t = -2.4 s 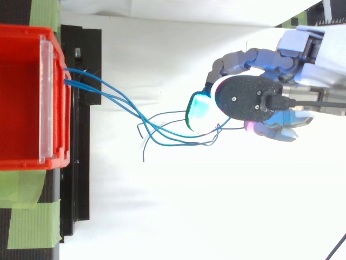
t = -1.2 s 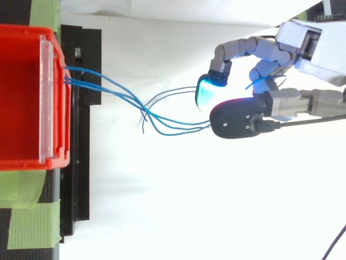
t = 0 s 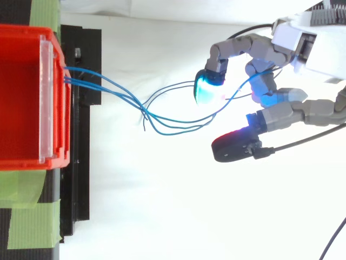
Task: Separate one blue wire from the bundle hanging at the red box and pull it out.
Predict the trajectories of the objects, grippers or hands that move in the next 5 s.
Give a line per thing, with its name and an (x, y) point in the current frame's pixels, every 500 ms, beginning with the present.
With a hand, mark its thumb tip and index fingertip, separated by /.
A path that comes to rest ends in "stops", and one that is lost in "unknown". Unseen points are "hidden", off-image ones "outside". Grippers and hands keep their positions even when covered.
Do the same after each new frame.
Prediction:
blue wire: (173, 110) (173, 114) (173, 115) (172, 116) (171, 117) (171, 116) (171, 118) (172, 124) (171, 131) (170, 147) (174, 157)
blue wire: (154, 104) (154, 106) (154, 107) (152, 106) (152, 106) (152, 105) (152, 108) (150, 117) (149, 128) (144, 144) (144, 148)
blue wire: (152, 108) (152, 110) (153, 113) (151, 110) (151, 111) (151, 109) (151, 113) (150, 122) (148, 132) (142, 150) (139, 153)
robot hand: (213, 143)/(206, 104) (214, 147)/(201, 109) (212, 145)/(201, 111) (213, 147)/(201, 112) (213, 150)/(201, 114) (213, 148)/(202, 114) (211, 141)/(201, 115) (210, 140)/(197, 122) (209, 143)/(191, 132) (212, 160)/(193, 156) (225, 178)/(206, 180)

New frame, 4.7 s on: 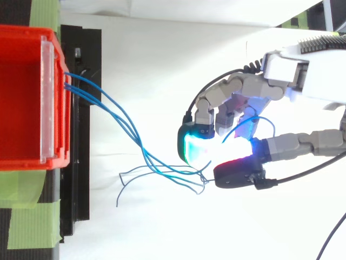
blue wire: (170, 154) (176, 160) (181, 159) (185, 155) (184, 150) (178, 150) (170, 153) (168, 155) stops
blue wire: (142, 152) (146, 146) (150, 144) (154, 138) (154, 135) (150, 136) (144, 138) (144, 140) stops
blue wire: (139, 158) (139, 150) (144, 151) (144, 146) (141, 145) (134, 146) (127, 149) (126, 153) stops
robot hand: (214, 168)/(195, 167) (232, 184)/(214, 188) (241, 178)/(225, 183) (259, 180)/(244, 188) (258, 172)/(244, 183) (250, 172)/(233, 184) (239, 177)/(218, 190) (238, 181)/(214, 193) stops

